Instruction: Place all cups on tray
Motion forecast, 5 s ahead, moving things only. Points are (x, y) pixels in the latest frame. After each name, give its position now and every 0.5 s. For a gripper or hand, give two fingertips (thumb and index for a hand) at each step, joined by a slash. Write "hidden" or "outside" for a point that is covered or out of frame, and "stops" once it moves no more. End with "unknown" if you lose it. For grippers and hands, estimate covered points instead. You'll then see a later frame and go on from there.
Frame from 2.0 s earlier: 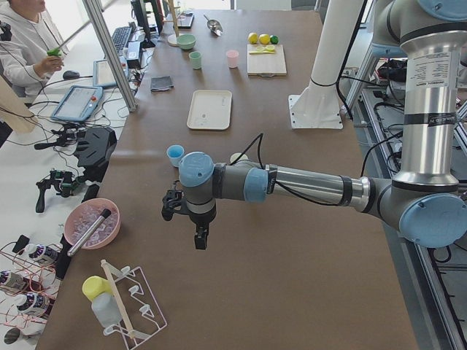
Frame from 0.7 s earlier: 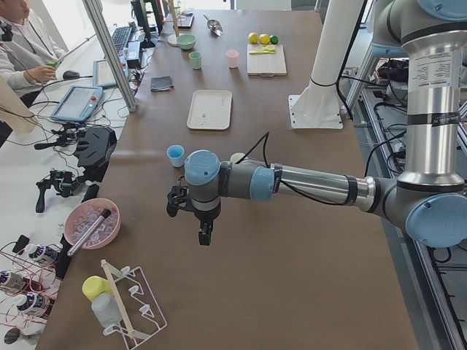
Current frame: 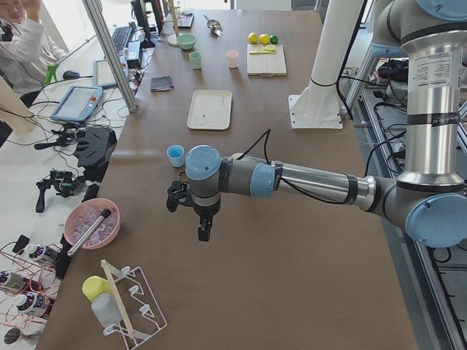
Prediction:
pink cup: (233, 59) (233, 59) (233, 59) (233, 59) (233, 59) (233, 59) (233, 59) (231, 60) (226, 62) (218, 76) hidden
pale yellow cup: (239, 164) hidden hidden hidden hidden hidden hidden hidden (239, 164) (240, 164) (235, 154)
human hand on the left: (33, 0)/(28, 1) outside outside outside outside outside outside outside (53, 58)/(58, 60) outside outside
robot's left gripper: (206, 237)/(211, 212) (204, 230)/(210, 206) (203, 221)/(210, 197) (200, 211)/(208, 187) (199, 206)/(206, 183) (199, 206)/(206, 183) (199, 205)/(205, 182) (201, 194)/(205, 173) (215, 178)/(218, 161) (230, 172)/(234, 158) (235, 173)/(239, 161)
robot's right gripper: (226, 6)/(226, 1) (226, 6)/(226, 1) (226, 12)/(225, 9) (227, 29)/(226, 25) (230, 47)/(231, 43) (232, 53)/(232, 49) (232, 57)/(232, 53) (233, 59)/(233, 58) (226, 61)/(226, 61) (216, 77)/(216, 76) (218, 83)/(218, 83)

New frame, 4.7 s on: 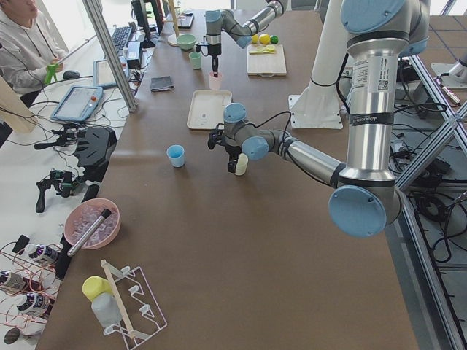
pink cup: (215, 81) hidden hidden hidden hidden hidden hidden hidden hidden (220, 90) (220, 90)
green cup: (196, 61) (196, 61) (196, 61) (196, 61) (196, 61) (196, 61) (196, 61) (196, 61) (194, 62) (193, 64) (196, 74)
pale yellow cup: (240, 164) (233, 149) (225, 134) (218, 119) (213, 117) (210, 117) stops
robot's left gripper: (233, 172)/(237, 159) (235, 172)/(239, 162) (232, 153)/(232, 152) (216, 125)/(216, 125) (207, 118)/(207, 117) (207, 120)/(208, 116) (206, 121)/(208, 108) (197, 123)/(200, 110) (177, 139)/(183, 125) (167, 161)/(174, 146) (169, 166)/(177, 151)
robot's right gripper: (216, 80)/(216, 80) (219, 85)/(219, 85) (221, 87)/(221, 87) (218, 85)/(219, 82) (205, 66)/(207, 62) (194, 53)/(196, 47) (194, 52)/(197, 46) (198, 58)/(201, 52) (200, 60)/(202, 56) (197, 59)/(197, 59) (197, 73)/(197, 73)

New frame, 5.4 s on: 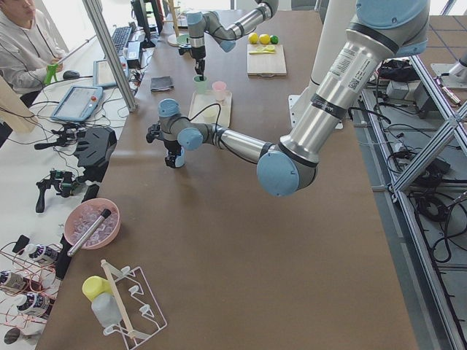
blue cup: (176, 156) (183, 136) (190, 116) (193, 111) stops
robot's left gripper: (173, 168)/(179, 156) (174, 150)/(174, 150) (185, 120)/(185, 120) (195, 112)/(195, 112) (188, 115)/(189, 109) (172, 137)/(178, 121) (157, 175)/(168, 157) (167, 198)/(180, 178) (186, 216)/(198, 194) (193, 222)/(203, 201) (199, 220)/(209, 198)
robot's right gripper: (202, 83)/(202, 82) (206, 89)/(206, 89) (201, 84)/(203, 80) (199, 79)/(202, 73) (199, 75)/(202, 70) (195, 57)/(198, 52) (200, 32)/(202, 28) (206, 15)/(207, 11) (210, 9)/(211, 5) stops

